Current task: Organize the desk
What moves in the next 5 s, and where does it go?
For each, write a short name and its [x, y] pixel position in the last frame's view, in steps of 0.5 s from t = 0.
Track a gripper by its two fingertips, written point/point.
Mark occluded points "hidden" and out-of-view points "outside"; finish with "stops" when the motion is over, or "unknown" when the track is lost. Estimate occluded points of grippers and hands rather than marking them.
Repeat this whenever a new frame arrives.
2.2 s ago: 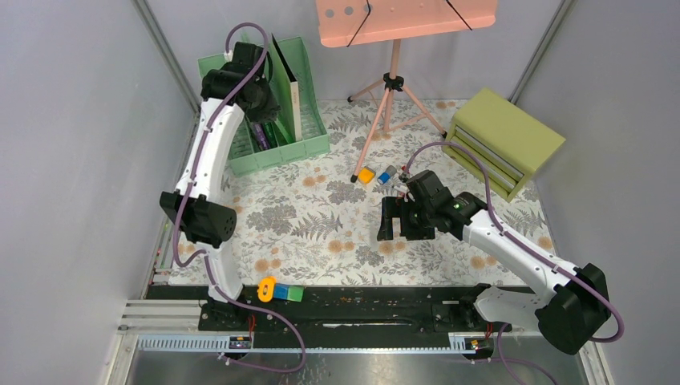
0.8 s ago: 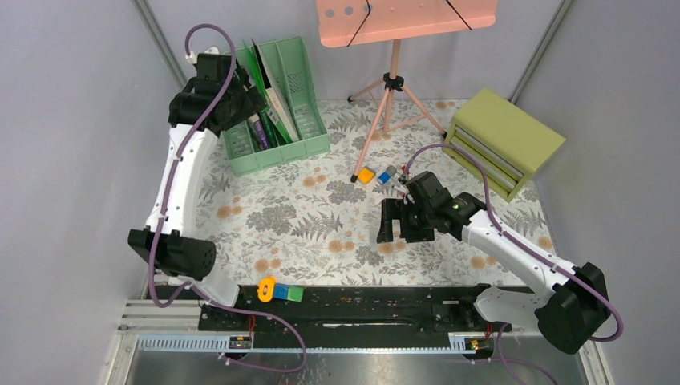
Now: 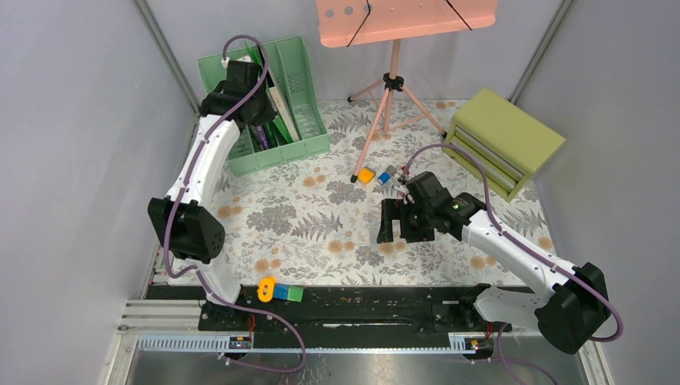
robot's left gripper: [270, 117]/[272, 116] [259, 114]/[265, 111] [238, 119]/[258, 110] [224, 164]/[251, 151] [251, 193]/[275, 179] [282, 216]/[303, 200] [336, 219]/[358, 208] [379, 223]/[400, 216] [417, 213]/[438, 205] [444, 205]/[462, 195] [447, 192]/[465, 182]
robot's right gripper: [378, 240]/[405, 240] [378, 240]/[405, 240] [378, 238]/[405, 238] [377, 237]/[404, 238] [376, 236]/[403, 238] [386, 250]/[412, 252] [390, 228]/[416, 233] [413, 188]/[435, 203] [436, 160]/[459, 176] [460, 146]/[485, 165] [465, 145]/[490, 166]

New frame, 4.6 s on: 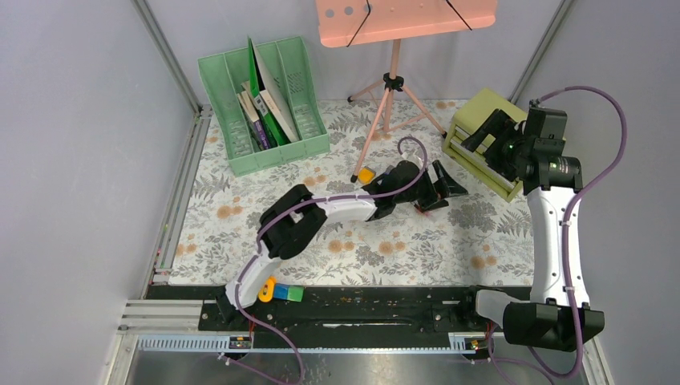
robot's left gripper: [449, 203]/[467, 191] [429, 192]/[448, 183] [371, 185]/[394, 184] [349, 216]/[374, 218] stops
robot's right gripper: [464, 143]/[489, 162] [462, 148]/[485, 169] [470, 115]/[492, 136] [498, 67]/[516, 86] [519, 82]/[528, 99] [516, 91]/[517, 95] [510, 89]/[510, 90] [506, 94]/[506, 94] [499, 94]/[500, 94] [496, 95]/[496, 95] [490, 95]/[491, 96]

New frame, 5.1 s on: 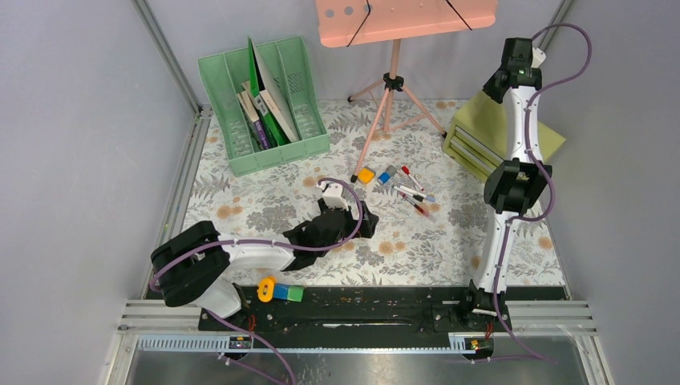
olive green drawer box: [502, 144] [502, 144] [502, 144] [502, 144] [502, 144] [502, 144] [502, 144] [502, 144] [502, 144] [503, 150] [505, 163]
robot's right gripper: [489, 93]/[492, 96] [489, 101]/[509, 118] [506, 104]/[526, 122] [520, 88]/[537, 107] [522, 88]/[542, 112] [494, 81]/[517, 100] [501, 84]/[512, 94] [505, 92]/[508, 96] [505, 97]/[505, 97] [494, 101]/[494, 101] [475, 117]/[475, 117]

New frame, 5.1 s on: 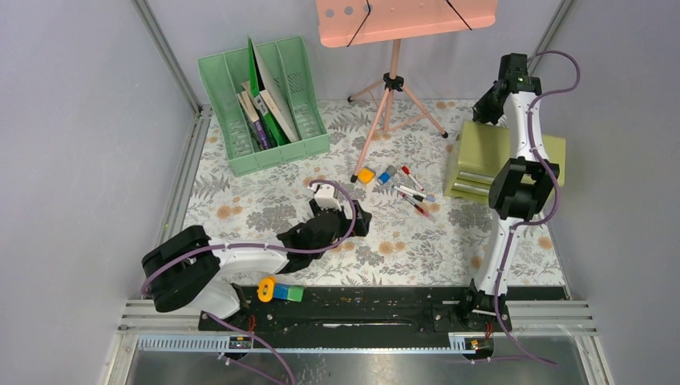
olive green drawer box: [506, 167] [506, 167] [506, 167] [506, 167] [506, 167] [506, 167] [499, 170] [492, 173] [486, 175] stops
robot's left gripper: [343, 212]/[370, 214] [343, 212]/[370, 213] [376, 200]/[402, 205] [433, 195]/[458, 207] [438, 183]/[460, 195] [445, 174]/[458, 180] [448, 177]/[452, 179] [434, 183]/[438, 185] [430, 180]/[435, 182] [423, 171]/[440, 176] [435, 191]/[442, 185]
robot's right gripper: [475, 119]/[475, 119] [492, 118]/[506, 138] [487, 135]/[501, 159] [485, 147]/[503, 172] [479, 156]/[498, 181] [477, 158]/[496, 184] [477, 159]/[495, 184] [476, 161]/[494, 186] [475, 163]/[495, 187] [476, 157]/[497, 181] [475, 148]/[494, 171]

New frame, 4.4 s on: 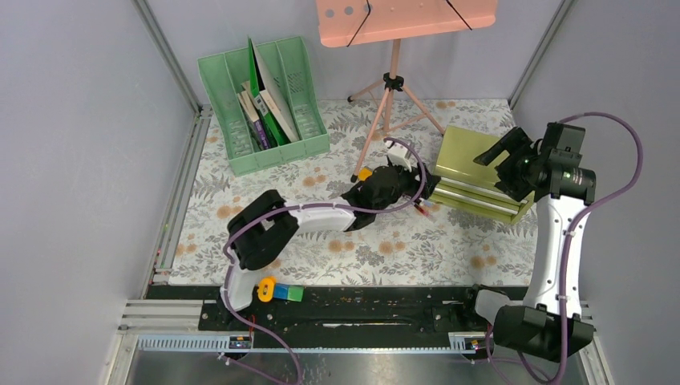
robot's left gripper: [421, 170]/[439, 176] [435, 188]/[443, 183] [443, 183]/[447, 177] [444, 184]/[448, 178] [440, 179]/[445, 172] [442, 166]/[445, 163] [442, 160]/[443, 159] [438, 167]/[438, 167] [442, 162]/[446, 155] [444, 160]/[447, 154] [436, 174]/[441, 167]
robot's right gripper: [475, 159]/[496, 183] [475, 148]/[495, 171] [472, 149]/[492, 171] [472, 148]/[491, 171] [472, 148]/[491, 171] [472, 148]/[491, 170] [472, 149]/[491, 171] [470, 148]/[490, 170] [469, 148]/[489, 170] [474, 141]/[494, 163] [473, 143]/[493, 164]

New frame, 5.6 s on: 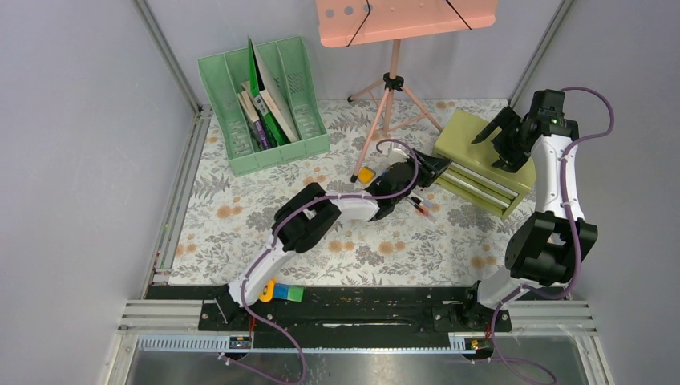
robot's left gripper: [445, 164]/[448, 158] [440, 166]/[445, 159] [446, 157]/[448, 154] [447, 154]/[447, 154] [440, 162]/[441, 161] [439, 164]/[440, 162] [453, 169]/[456, 164] [456, 175]/[460, 169] [462, 162]/[463, 162] [460, 163]/[461, 163] [454, 168]/[455, 167]
robot's right gripper: [473, 142]/[493, 164] [473, 142]/[493, 164] [473, 142]/[492, 164] [472, 143]/[492, 164] [471, 142]/[490, 164] [471, 141]/[490, 163] [470, 141]/[489, 163] [470, 141]/[489, 163] [468, 145]/[487, 167] [468, 146]/[487, 167] [462, 151]/[481, 172]

